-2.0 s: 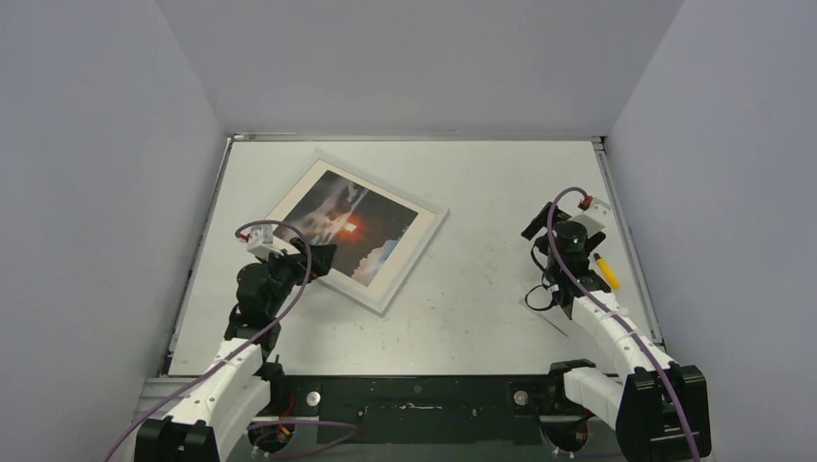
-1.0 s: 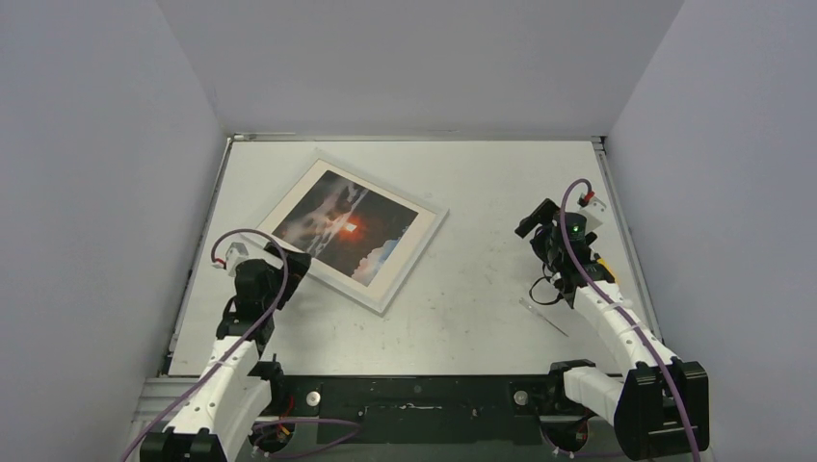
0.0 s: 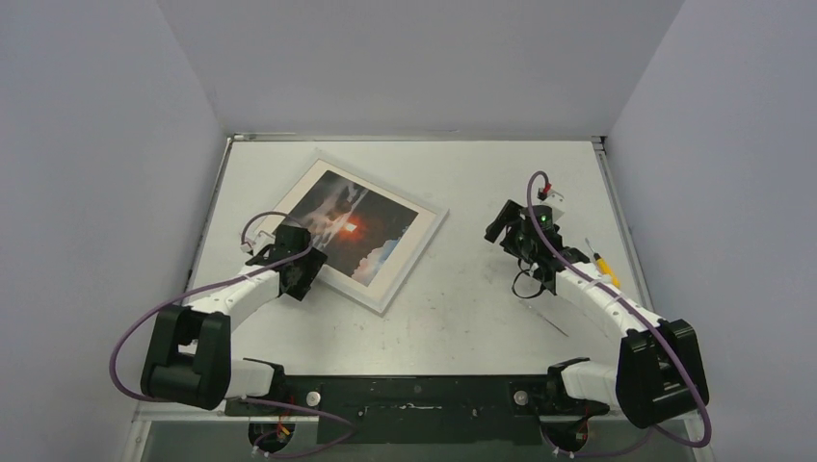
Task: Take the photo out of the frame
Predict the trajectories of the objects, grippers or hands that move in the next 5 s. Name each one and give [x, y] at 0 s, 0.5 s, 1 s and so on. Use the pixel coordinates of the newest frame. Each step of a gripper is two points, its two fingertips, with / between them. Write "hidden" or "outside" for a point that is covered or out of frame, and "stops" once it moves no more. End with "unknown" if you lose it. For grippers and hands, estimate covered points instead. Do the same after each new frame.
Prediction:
white picture frame with sunset photo: [350, 227] [351, 226] [354, 225] [354, 225] [354, 225] [354, 223] [355, 221] [356, 225] [354, 225] [356, 227] [373, 228]
robot's left gripper: [308, 286]/[322, 263] [320, 273]/[323, 267] [324, 272]/[326, 269] [321, 279]/[331, 261] [322, 281]/[333, 259] [322, 279]/[333, 259] [325, 272]/[329, 267] [328, 276]/[331, 271] [332, 268]/[333, 266] [308, 269]/[317, 257] [327, 290]/[347, 264]
robot's right gripper: [489, 229]/[517, 243] [446, 243]/[476, 251] [410, 260]/[439, 268] [404, 265]/[431, 275] [400, 265]/[428, 275] [400, 256]/[429, 266] [398, 258]/[426, 267] [401, 271]/[428, 280] [400, 278]/[412, 283] [408, 277]/[414, 279] [438, 268]/[444, 271]

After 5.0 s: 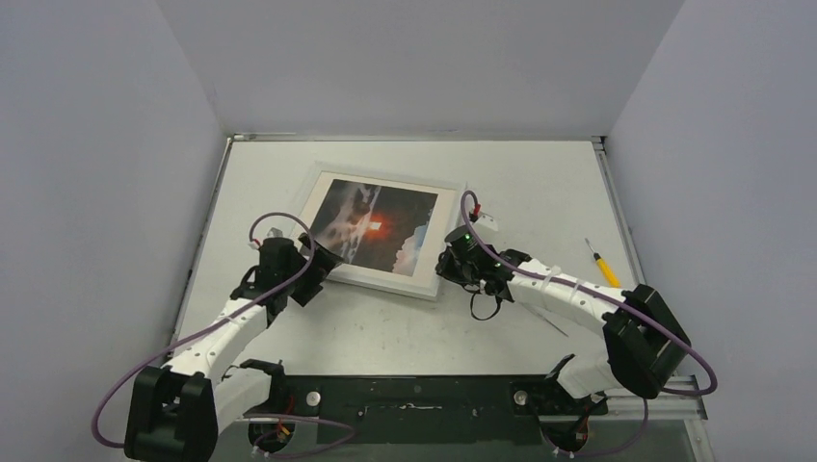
robot's left gripper: [321, 286]/[342, 259] [367, 292]/[380, 268] [362, 289]/[376, 262] [360, 291]/[374, 265] [368, 303]/[383, 277] [379, 297]/[392, 274] [378, 280]/[383, 272] [372, 279]/[377, 271] [373, 279]/[377, 271] [374, 278]/[379, 270] [379, 274]/[384, 266]
robot's right gripper: [438, 268]/[444, 270] [434, 266]/[441, 269] [430, 264]/[461, 275] [434, 281]/[440, 282] [428, 282]/[436, 284] [425, 280]/[433, 283] [426, 273]/[433, 275] [416, 268]/[446, 278] [401, 266]/[424, 280] [406, 269]/[419, 283] [409, 261]/[418, 281]

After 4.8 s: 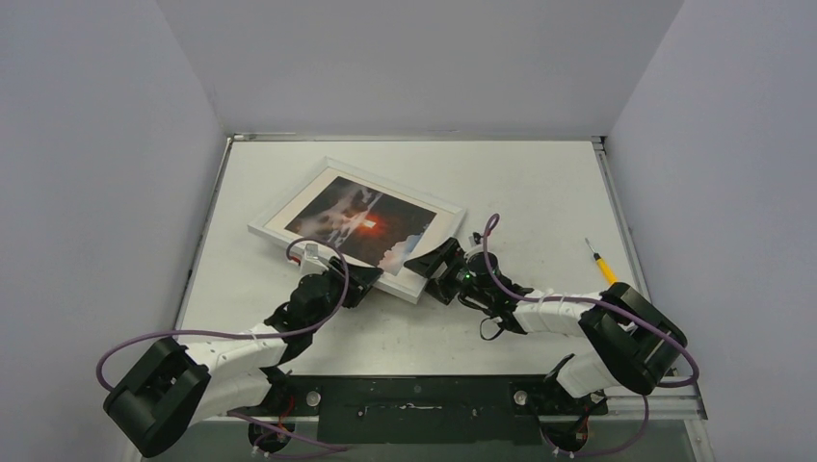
white picture frame with sunset photo: [361, 225] [370, 218] [388, 212] [407, 207] [438, 189] [472, 181] [487, 179] stops
robot's left gripper: [376, 277]/[381, 269] [384, 268]/[389, 260] [380, 272]/[402, 262] [378, 250]/[407, 264] [419, 245]/[440, 272] [449, 243]/[465, 274] [453, 242]/[469, 273] [458, 236]/[474, 270] [442, 245]/[460, 277] [443, 248]/[461, 279] [436, 248]/[455, 279]
robot's right gripper: [405, 263]/[418, 282] [412, 261]/[416, 274] [430, 256]/[432, 264] [457, 240]/[464, 247] [486, 217]/[494, 224] [518, 211]/[526, 218] [528, 208]/[537, 216] [529, 208]/[539, 215] stops

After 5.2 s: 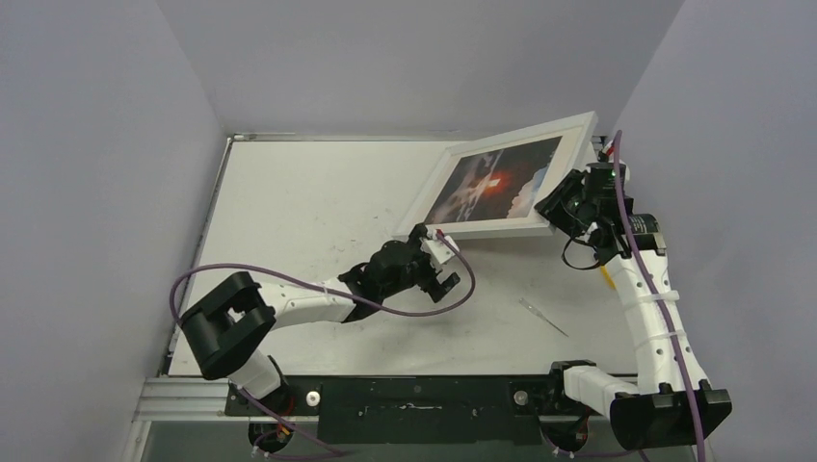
white picture frame with sunset photo: [494, 182] [498, 183] [496, 182] [493, 182] [491, 183] [476, 186] [453, 171] [417, 179] [403, 191] stops
robot's left gripper: [437, 244]/[459, 277] [423, 242]/[452, 272] [454, 233]/[483, 265] [467, 216]/[495, 243] [481, 216]/[489, 223] [459, 224]/[466, 231] [417, 223]/[428, 229] [391, 231]/[402, 236] [376, 235]/[386, 239] stops
robot's right gripper: [539, 206]/[549, 214] [544, 197]/[555, 205] [540, 188]/[550, 195] [537, 185]/[547, 193] [531, 178]/[546, 191] [528, 140]/[558, 163] [539, 137]/[568, 161] [497, 173]/[523, 180] [474, 182]/[499, 177] [452, 180]/[472, 170] [452, 170]/[455, 161]

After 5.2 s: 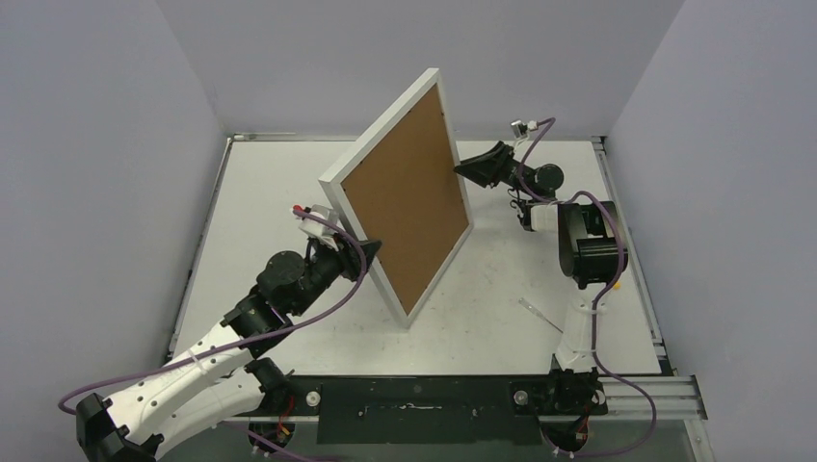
white picture frame with sunset photo: [402, 198] [402, 196] [399, 195] [384, 195] [376, 203] [377, 217] [377, 230] [379, 237] [387, 246] [399, 252] [403, 251]
robot's left gripper: [370, 235]/[379, 239] [369, 226]/[378, 229] [364, 222]/[373, 224] [349, 211]/[357, 210] [331, 228]/[336, 222] [333, 250]/[337, 243] [333, 264]/[337, 256] [332, 266]/[336, 257] [334, 275]/[342, 261] [341, 260]/[350, 244] [333, 254]/[347, 237]
robot's right gripper: [454, 168]/[455, 164] [458, 165]/[460, 162] [452, 163]/[457, 160] [448, 176]/[452, 174] [453, 205]/[461, 204] [468, 207]/[488, 208] [457, 197]/[488, 199] [441, 202]/[467, 203] [447, 226]/[473, 229] [459, 247]/[487, 249] [461, 265]/[491, 266]

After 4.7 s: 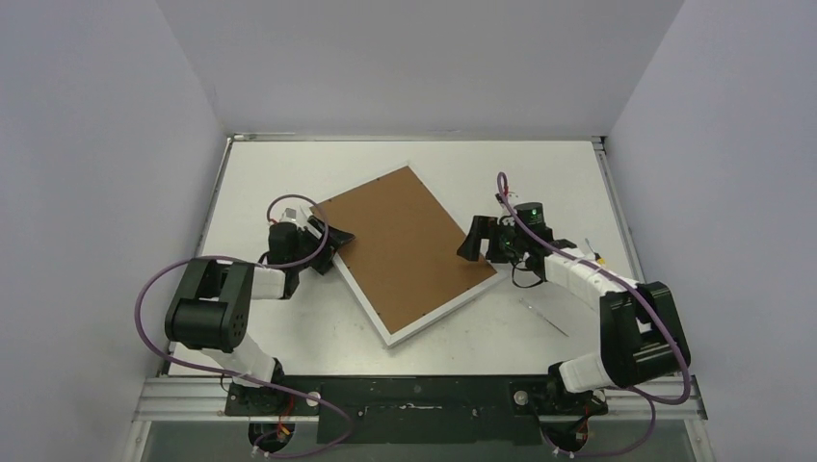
white picture frame with sunset photo: [403, 251] [403, 250] [404, 252] [406, 253] [412, 254] [418, 255] stops
robot's left gripper: [341, 254]/[352, 236] [326, 254]/[343, 237] [322, 251]/[341, 235] [329, 246]/[348, 232] [336, 240]/[355, 230] [345, 237]/[362, 228] [353, 232]/[373, 223] [344, 230]/[366, 221] [348, 243]/[370, 236] stops
robot's right gripper: [458, 252]/[487, 253] [470, 254]/[503, 256] [467, 250]/[500, 253] [453, 283]/[486, 282] [449, 296]/[484, 297] [497, 267]/[526, 283] [517, 278]/[542, 298] [510, 278]/[545, 292] [521, 286]/[552, 304] [538, 290]/[553, 325] [531, 295]/[538, 327]

